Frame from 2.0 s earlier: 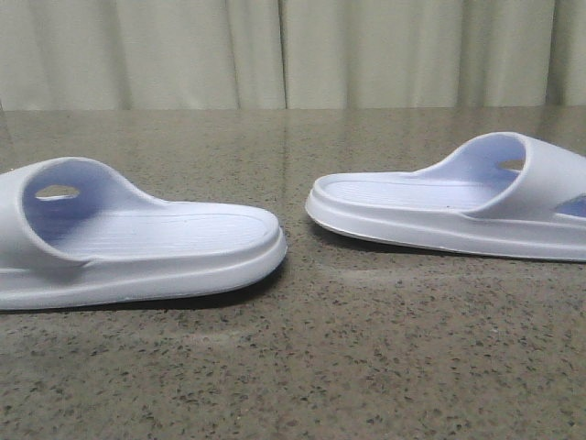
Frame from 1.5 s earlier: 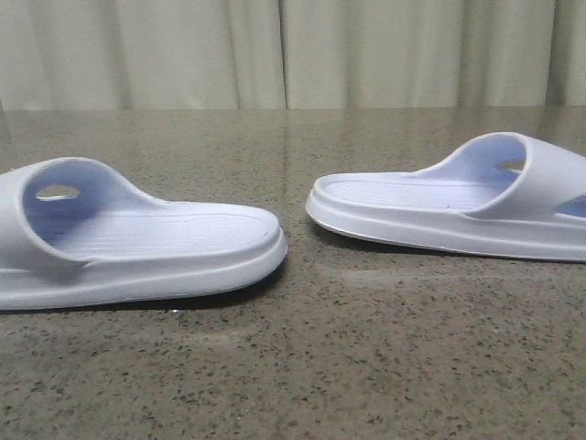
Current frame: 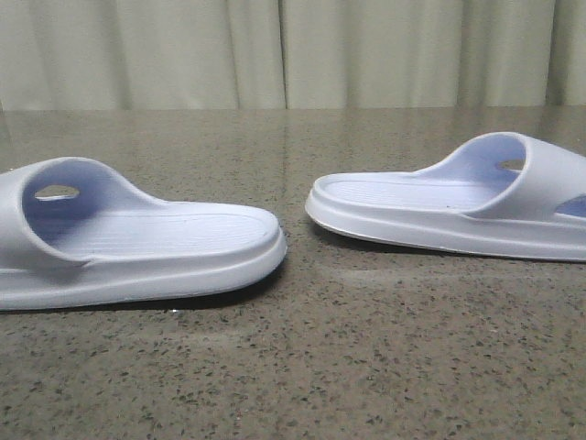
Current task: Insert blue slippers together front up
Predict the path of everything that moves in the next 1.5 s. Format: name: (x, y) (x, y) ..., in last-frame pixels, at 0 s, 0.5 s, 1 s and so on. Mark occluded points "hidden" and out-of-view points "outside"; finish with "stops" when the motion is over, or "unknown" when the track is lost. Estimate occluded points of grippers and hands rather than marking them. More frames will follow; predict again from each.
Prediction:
pale blue slipper: (124, 241) (124, 241) (127, 243) (136, 232)

